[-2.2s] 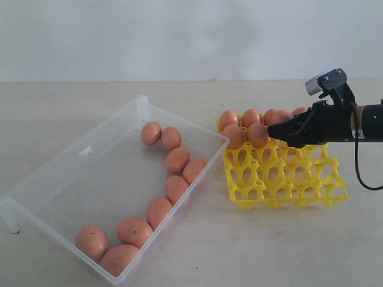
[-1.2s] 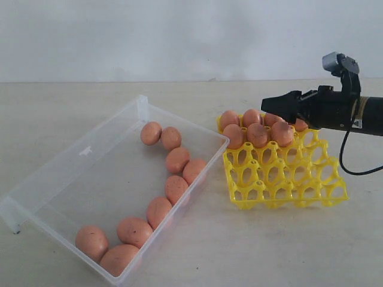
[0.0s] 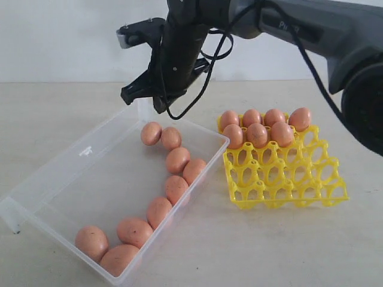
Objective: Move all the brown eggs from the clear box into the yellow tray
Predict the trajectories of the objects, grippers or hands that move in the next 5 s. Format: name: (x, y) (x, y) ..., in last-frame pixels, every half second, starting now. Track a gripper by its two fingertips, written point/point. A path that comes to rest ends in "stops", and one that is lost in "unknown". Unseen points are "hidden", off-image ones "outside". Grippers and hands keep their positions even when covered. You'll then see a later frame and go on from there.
brown egg: (171, 138) (171, 138) (172, 135) (223, 101) (286, 60) hidden (319, 117) (321, 121) (318, 125) (311, 129) (310, 132)
brown egg: (151, 133) (151, 133) (152, 128) (151, 133) (150, 141) (134, 166) (105, 196) (97, 204) stops
brown egg: (160, 213) (160, 212) (163, 204) stops
brown egg: (135, 232) (135, 231) (139, 221) stops
brown egg: (178, 160) (178, 159) (181, 154) stops
brown egg: (195, 172) (195, 171) (197, 165) stops
brown egg: (177, 190) (177, 189) (179, 183) stops
brown egg: (92, 243) (93, 242) (98, 231) (100, 228) (100, 228) (100, 228) (99, 230) stops
brown egg: (120, 260) (121, 259) (125, 248) stops
clear plastic box: (120, 187) (120, 186) (123, 179) stops
robot's right gripper: (160, 109)/(160, 109) (157, 139)/(181, 127) (160, 139)/(181, 130) (124, 119)/(147, 109) (211, 75)/(241, 66) outside (310, 95)/(326, 92) (305, 128)/(322, 124) (300, 128)/(317, 122) (300, 124)/(318, 120) (300, 124)/(321, 119)

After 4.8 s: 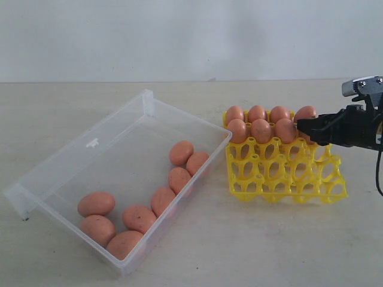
robot's right gripper: (300, 124)/(321, 119) (305, 99)/(326, 101) outside outside outside (243, 139)/(243, 139) (136, 165)/(136, 159) (74, 189)/(80, 155) (82, 213)/(93, 181) (90, 219)/(100, 188) (86, 198)/(100, 175)

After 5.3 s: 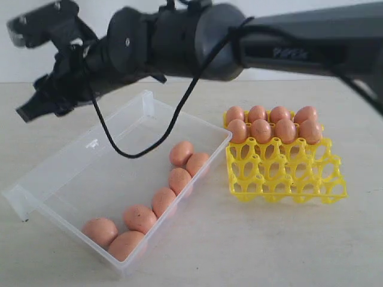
brown egg: hidden (110, 38) (192, 82) (240, 114) (238, 128) (237, 132) (239, 140) (241, 148) stops
robot's right gripper: (43, 107)/(69, 90) (77, 51)/(116, 50) (271, 28)/(282, 40) (218, 134)/(231, 131) (227, 136)/(242, 128) (226, 138)/(241, 128) (227, 139)/(244, 128) (224, 132)/(243, 122) (138, 65)/(138, 64) (154, 122)/(155, 121) (125, 194)/(127, 192)

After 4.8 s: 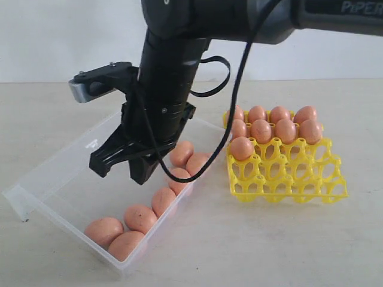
brown egg: (164, 202) (165, 201) (167, 200) (171, 199) (176, 199) (175, 204) stops
brown egg: (139, 219) (141, 219) (144, 218) (149, 220) (159, 225) (161, 228) stops
brown egg: (180, 181) (180, 180) (181, 179) (184, 179) (188, 179) (186, 183) stops
brown egg: (104, 231) (104, 232) (101, 231) (103, 231) (113, 235) (123, 241) stops
brown egg: (126, 246) (126, 246) (127, 246) (130, 248) (137, 252) (143, 258) stops
clear plastic box: (124, 178) (124, 178) (124, 178) (125, 181) (127, 186) stops
robot's right gripper: (138, 177)/(139, 177) (118, 219)/(140, 192) (124, 224)/(149, 195) (126, 229)/(152, 201) (135, 222)/(149, 211) (126, 195)/(127, 194) (121, 178)/(140, 156) (141, 161)/(166, 142) (84, 135)/(101, 132) (164, 96)/(165, 96) (160, 210)/(180, 179)

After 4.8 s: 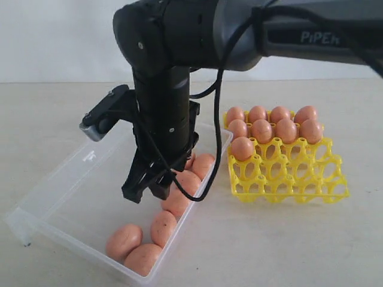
brown egg: (176, 203) (177, 202) (185, 191) (151, 115) (280, 55) (315, 74) (262, 136) (273, 137) (271, 138) (268, 144) (267, 148)
brown egg: (163, 228) (158, 234) (155, 236) stops
brown egg: (184, 157) hidden hidden (187, 147) (192, 147) stops
brown egg: (203, 166) (204, 164) (210, 155) stops
brown egg: (187, 183) (187, 183) (197, 172) (189, 182) (189, 190) stops
robot's right gripper: (160, 195)/(177, 168) (166, 216)/(184, 186) (177, 204)/(193, 184) (95, 119)/(126, 110) (314, 56)/(347, 66) (283, 77)/(301, 79) (251, 136)/(261, 136) (264, 139)/(278, 130) (262, 140)/(276, 132) (262, 142)/(275, 134) (259, 135)/(273, 127)

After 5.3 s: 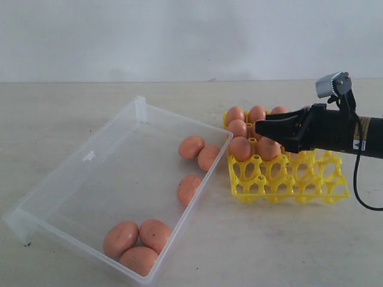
brown egg: (155, 236) (155, 236) (155, 236) (155, 236) (155, 236) (160, 236) (166, 237) (169, 235) (151, 198) (83, 87) hidden
brown egg: (121, 239) (121, 239) (121, 239) (121, 239) (121, 239) (123, 241) (125, 244) (127, 246) (129, 245) stops
brown egg: (139, 261) (139, 261) (139, 261) (139, 261) (139, 261) (144, 264) (149, 267) (153, 268) (155, 265) (158, 260) (155, 264)
clear plastic box: (127, 188) (127, 188) (127, 188) (127, 188) (127, 188) (128, 191) (129, 194) stops
robot's right gripper: (257, 126)/(267, 120) (209, 51)/(209, 51) (209, 120)/(209, 120) (132, 208)/(149, 192) (125, 220)/(157, 197) (123, 220)/(157, 199) (149, 240)/(180, 215) (158, 252)/(181, 233) (141, 223)/(162, 204) (111, 70)/(145, 61) (344, 20)/(367, 29)

